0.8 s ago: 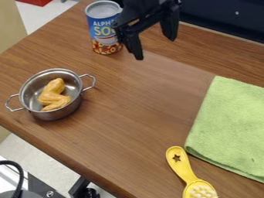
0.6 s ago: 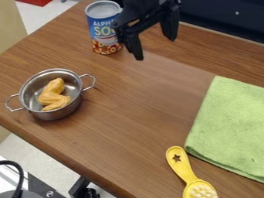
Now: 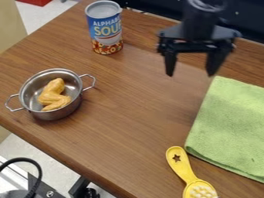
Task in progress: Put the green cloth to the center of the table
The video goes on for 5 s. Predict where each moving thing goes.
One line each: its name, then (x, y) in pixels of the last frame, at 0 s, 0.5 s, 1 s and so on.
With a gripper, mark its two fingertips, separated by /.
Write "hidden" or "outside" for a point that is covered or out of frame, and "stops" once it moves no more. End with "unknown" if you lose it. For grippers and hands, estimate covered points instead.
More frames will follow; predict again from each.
green cloth: (247, 129) (247, 129) (247, 129) (247, 129) (246, 129) (235, 123) (217, 113) (198, 103) (176, 93) (157, 85) (150, 84)
black robot gripper: (170, 76)/(210, 76) (207, 93)/(246, 101) (236, 117)/(255, 123) (248, 131)/(255, 134) (248, 135)/(255, 138) (235, 129)/(242, 132) (216, 118)/(222, 121) (196, 108)/(201, 111) (174, 98)/(179, 100) (154, 90)/(160, 93) (147, 89)/(152, 92)

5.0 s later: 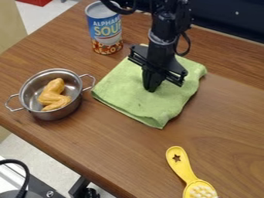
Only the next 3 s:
black robot gripper: (147, 89)/(152, 92) (148, 77)/(154, 80) (148, 65)/(157, 68) (141, 61)/(174, 64) (158, 63)/(197, 64) (180, 66)/(220, 65) (193, 68)/(235, 65)

